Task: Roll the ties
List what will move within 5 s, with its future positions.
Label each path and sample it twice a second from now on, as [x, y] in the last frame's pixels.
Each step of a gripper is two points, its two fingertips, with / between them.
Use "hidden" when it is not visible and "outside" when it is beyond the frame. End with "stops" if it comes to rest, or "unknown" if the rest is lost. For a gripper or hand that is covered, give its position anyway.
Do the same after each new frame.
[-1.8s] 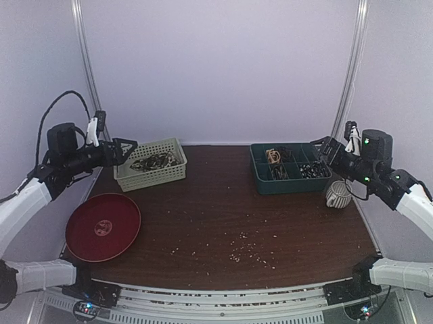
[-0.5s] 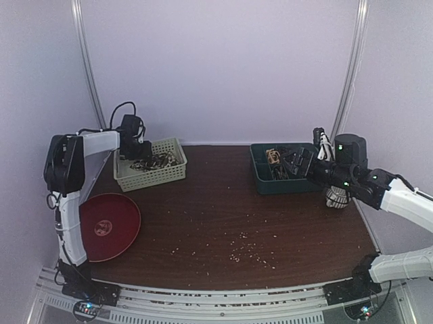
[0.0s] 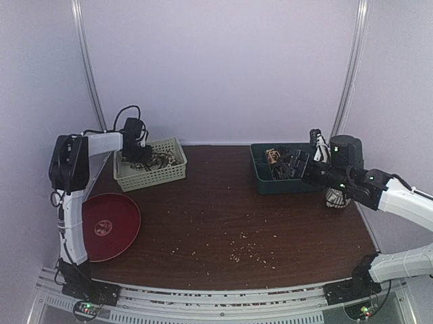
patterned floral tie: [155, 162] [157, 142] [177, 149] [188, 155] [185, 152] [200, 168] [234, 207] [251, 230] [258, 233] [261, 234] [265, 234]
left gripper: [147, 166]/[143, 167] [156, 119]/[155, 122] [174, 119]/[173, 123] [174, 120]/[174, 123] [166, 116]/[166, 120] [167, 148]/[166, 152] [174, 192]/[173, 195] [185, 217]/[183, 220] [204, 242]/[202, 245] [212, 249]/[209, 255] [207, 243]/[203, 248]
right gripper: [277, 159]/[284, 173] [263, 157]/[268, 173] [227, 172]/[231, 182] [197, 193]/[206, 203] [198, 196]/[207, 206] [228, 196]/[233, 205] [251, 197]/[256, 205] [252, 192]/[256, 200] [261, 196]/[265, 203] [268, 198]/[271, 205] [279, 200]/[281, 207]

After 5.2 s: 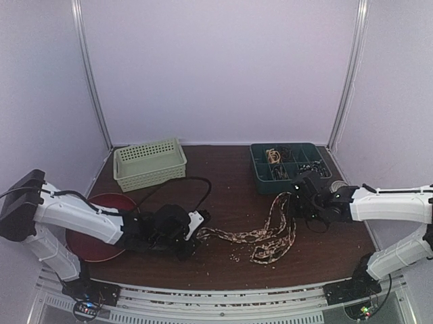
patterned floral tie: [267, 234] [259, 225] [253, 222] [250, 222] [249, 221] [249, 221] [249, 221] [249, 221] [249, 221] [249, 221] [256, 220]
left gripper: [202, 240]/[200, 244] [201, 213]/[200, 217] [197, 203]/[195, 206] [188, 203]/[186, 207] [182, 204]/[181, 207] [181, 205]/[179, 208] [180, 205]/[179, 208] [179, 205]/[177, 209] [177, 206]/[176, 209] [176, 208]/[175, 211] [170, 214]/[169, 218]
right gripper: [286, 201]/[287, 208] [292, 203]/[294, 209] [284, 209]/[286, 218] [268, 230]/[271, 240] [257, 249]/[259, 256] [255, 254]/[257, 261] [259, 254]/[261, 262] [260, 255]/[262, 263] [267, 258]/[269, 266] [266, 251]/[268, 258] [286, 234]/[287, 241]

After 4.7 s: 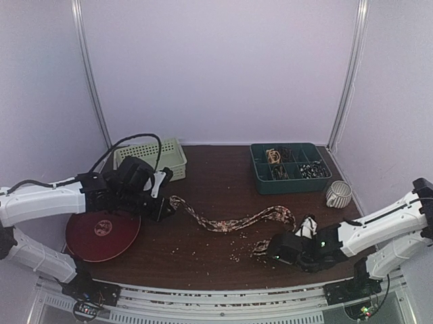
patterned floral tie: [249, 221] [263, 218] [276, 214] [266, 219] [267, 231] [268, 230] [268, 230] [268, 230] [268, 230] [268, 230] [273, 231]
left gripper: [175, 209]/[174, 213] [166, 219]/[164, 222] [156, 229]/[154, 232] [157, 241]/[154, 244] [158, 244]/[156, 247] [160, 239]/[158, 242] [160, 228]/[157, 230] [166, 218]/[163, 221] [170, 233]/[167, 236] [166, 229]/[163, 233] [168, 225]/[164, 228]
right gripper: [265, 246]/[267, 253] [306, 222]/[307, 229] [346, 198]/[346, 204] [335, 198]/[338, 202] [336, 217]/[342, 219] [334, 218]/[342, 219] [332, 216]/[343, 216] [326, 209]/[335, 208] [278, 203]/[282, 206] [238, 226]/[241, 231] [242, 231]/[244, 237]

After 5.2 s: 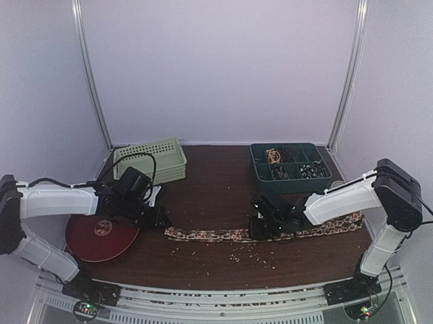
left gripper: [172, 224]/[169, 227] [170, 227]/[168, 230] [167, 233]/[164, 237] [164, 233]/[162, 237] [162, 234]/[159, 237] [171, 229]/[169, 233] [179, 226]/[177, 229] [184, 227]/[182, 230] [187, 232]/[184, 236] stops
right gripper: [248, 232]/[251, 238] [217, 220]/[220, 226] [183, 230]/[186, 235] [182, 231]/[185, 236] [183, 231]/[186, 236] [183, 231]/[187, 236] [186, 230]/[189, 235] [193, 225]/[196, 230] [191, 222]/[194, 227] [194, 230]/[197, 235] [195, 233]/[198, 238]

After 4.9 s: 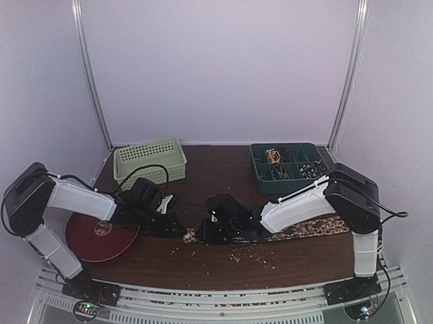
left gripper: [187, 232]/[185, 236] [184, 230]/[181, 234] [181, 228]/[178, 231] [179, 230]/[177, 233] [181, 234]/[179, 238] [184, 234]/[181, 238] [185, 236]/[182, 240] [185, 235]/[182, 239] [188, 233]/[185, 237] [195, 231]/[193, 235] [202, 228]/[200, 232]
right gripper: [195, 233]/[198, 238] [196, 233]/[199, 239] [196, 233]/[199, 239] [197, 234]/[200, 239] [197, 234]/[200, 239] [197, 233]/[200, 238] [199, 231]/[202, 236] [200, 227]/[202, 232] [200, 231]/[203, 237] [205, 230]/[208, 236] [210, 229]/[213, 235]

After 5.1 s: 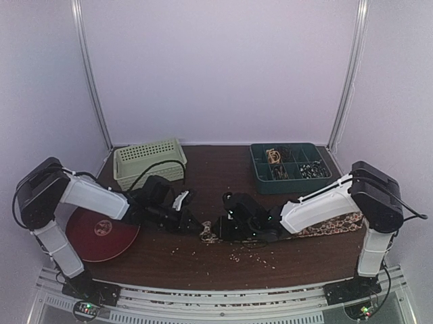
left gripper: [204, 227]/[202, 232] [206, 219]/[204, 222] [208, 210]/[206, 213] [205, 222]/[203, 226] [206, 232]/[203, 237] [206, 230]/[203, 237] [204, 222]/[201, 228] [201, 214]/[199, 218] [199, 213]/[196, 216] [194, 222]/[191, 225] [190, 229]/[187, 233]

